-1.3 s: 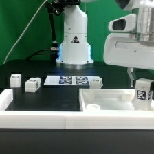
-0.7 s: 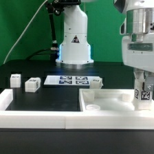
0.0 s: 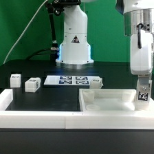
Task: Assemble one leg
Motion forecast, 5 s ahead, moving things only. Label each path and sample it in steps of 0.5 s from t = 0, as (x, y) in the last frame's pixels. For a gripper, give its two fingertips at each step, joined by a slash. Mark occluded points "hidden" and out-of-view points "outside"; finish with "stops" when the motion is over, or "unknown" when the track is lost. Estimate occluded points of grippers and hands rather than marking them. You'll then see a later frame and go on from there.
gripper: (147, 88)/(146, 91) (144, 87)/(148, 92) (135, 87)/outside (128, 88)/outside (134, 89)/(148, 90) (134, 89)/(146, 90) (136, 88)/(142, 91) (139, 87)/(139, 90) (139, 87)/(137, 90) (139, 86)/(136, 92) (139, 86)/(136, 92)

